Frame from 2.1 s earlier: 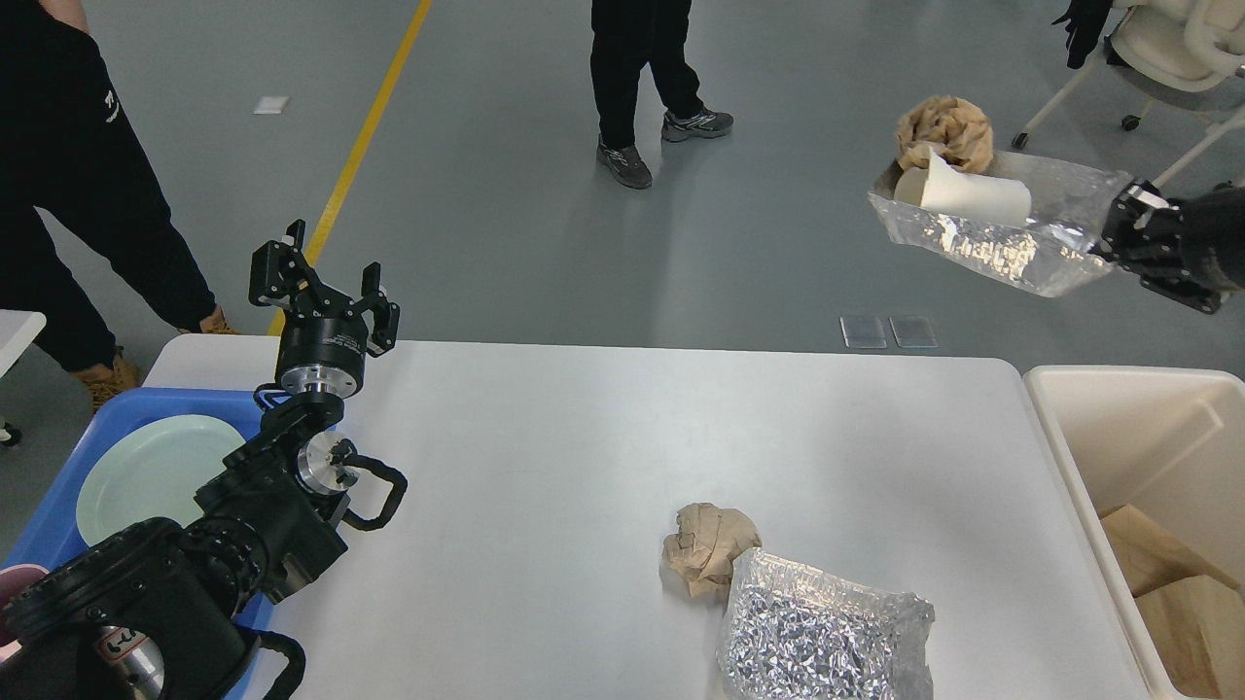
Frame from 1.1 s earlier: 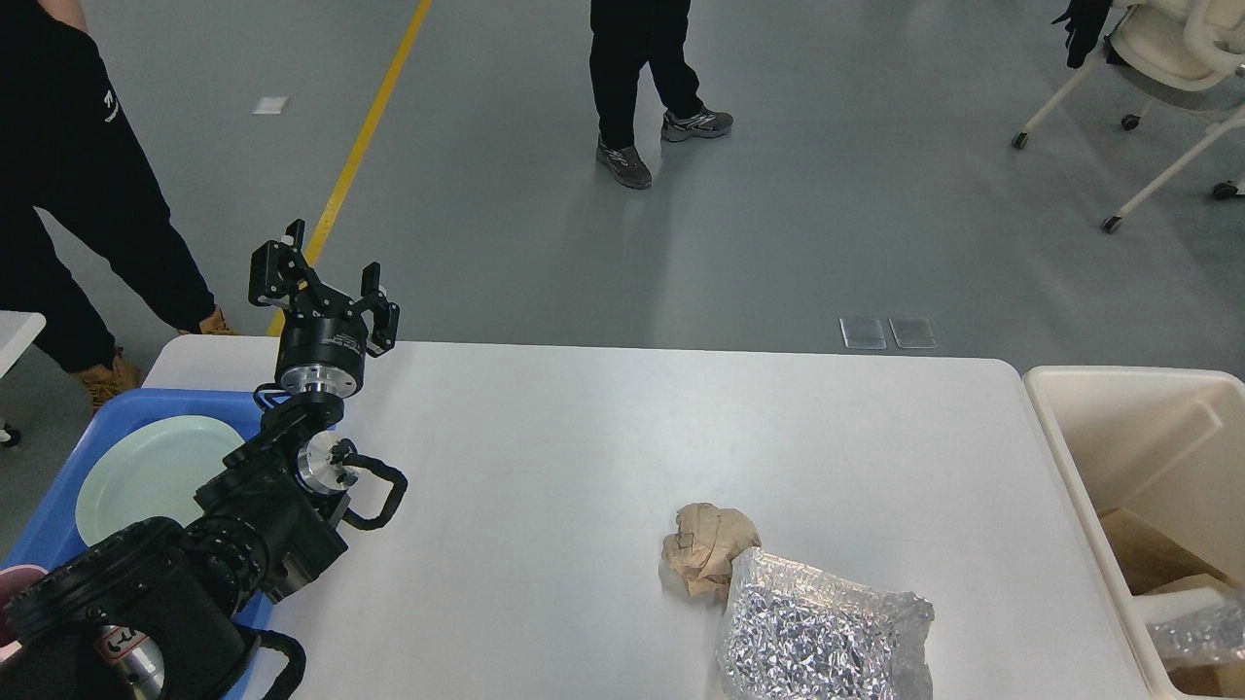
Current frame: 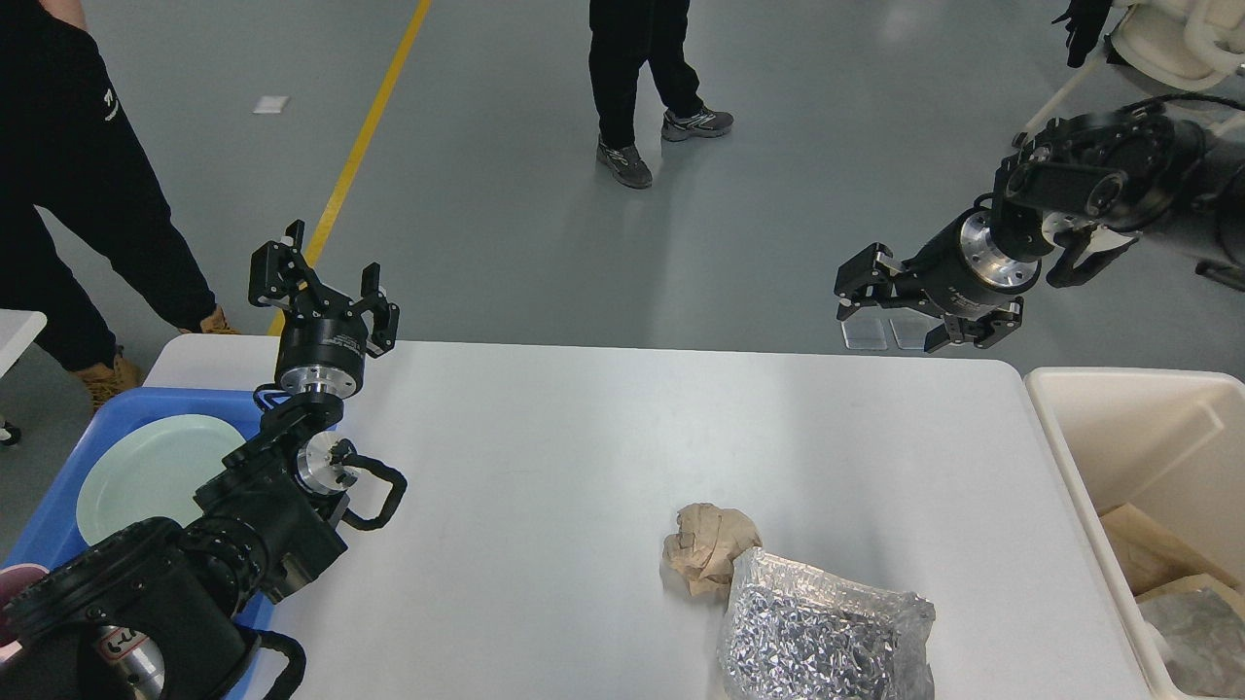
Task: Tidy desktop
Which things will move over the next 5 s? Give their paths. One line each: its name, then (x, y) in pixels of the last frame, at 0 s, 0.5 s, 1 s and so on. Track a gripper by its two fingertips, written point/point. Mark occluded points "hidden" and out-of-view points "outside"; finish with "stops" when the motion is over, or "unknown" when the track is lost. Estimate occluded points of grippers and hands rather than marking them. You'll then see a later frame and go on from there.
crinkled silver foil sheet: (825, 634) (825, 634) (825, 634) (825, 634) (825, 634) (832, 635) (861, 611) (890, 449) (951, 177) (1105, 220) (1217, 356)
robot's right gripper: (836, 309)/(917, 337) (799, 262)/(901, 285) (879, 463)/(972, 489) (899, 605)/(987, 626) (895, 659)/(978, 680) (916, 673)/(921, 674) (935, 628)/(935, 628) (971, 477)/(971, 477) (1037, 214)/(1037, 214) (1202, 244)/(1202, 244) outside

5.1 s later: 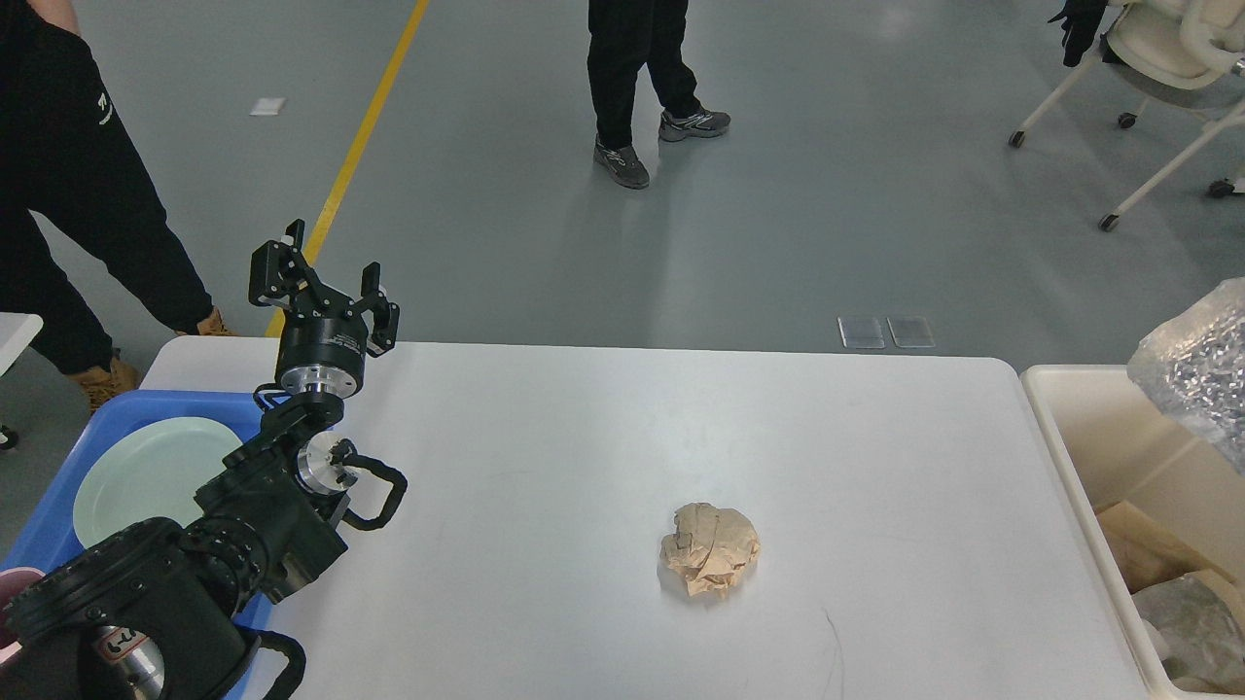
crinkled silver foil sheet: (1229, 373) (1154, 522) (1148, 535) (1148, 535) (1148, 535) hidden hidden hidden hidden (1148, 535) (1148, 535)
crumpled tan paper: (712, 548) (712, 548) (712, 548) (712, 548) (712, 548) (712, 548) (718, 553) (724, 558) (770, 519) (879, 334) (1001, 310)
robot's right gripper: outside outside (975, 294)/(1045, 329) (794, 231)/(880, 251) (724, 293)/(816, 299) (668, 487)/(746, 486) (677, 519)/(752, 520) (705, 537)/(747, 542) (761, 515)/(761, 515) (855, 302)/(855, 302) (990, 279)/(990, 279)

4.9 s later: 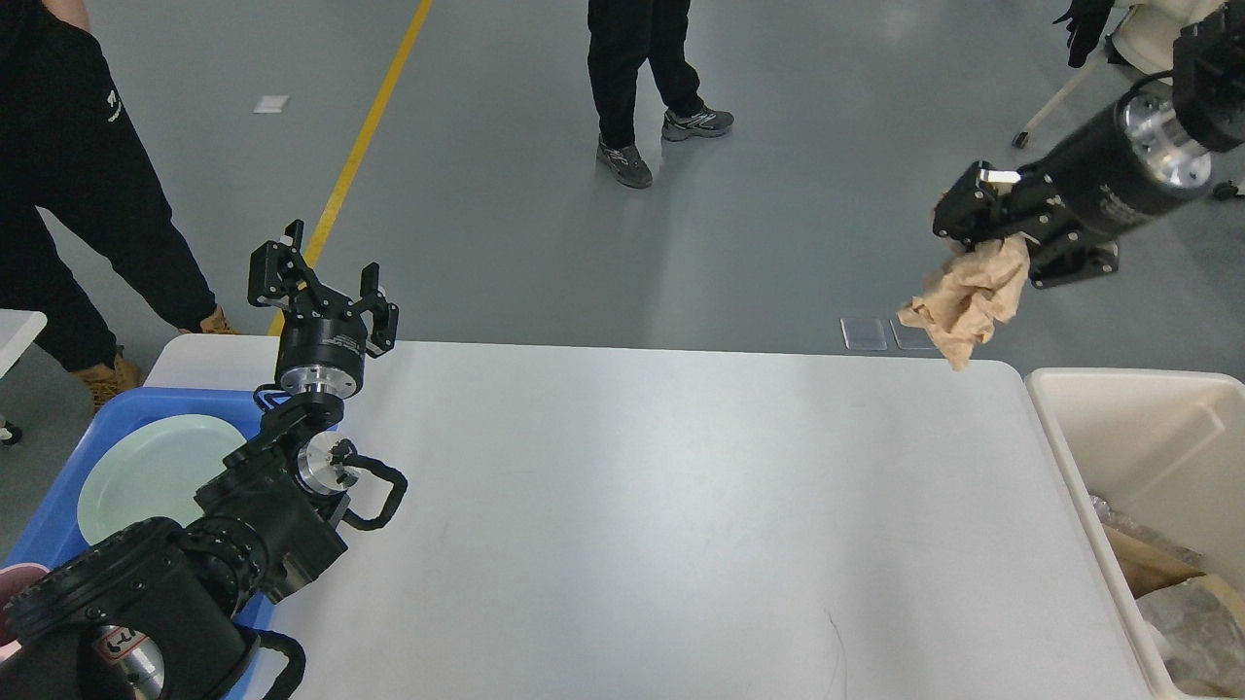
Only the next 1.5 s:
robot's right gripper: (948, 256)/(948, 256) (1202, 345)/outside outside (1213, 315)/(1212, 394)

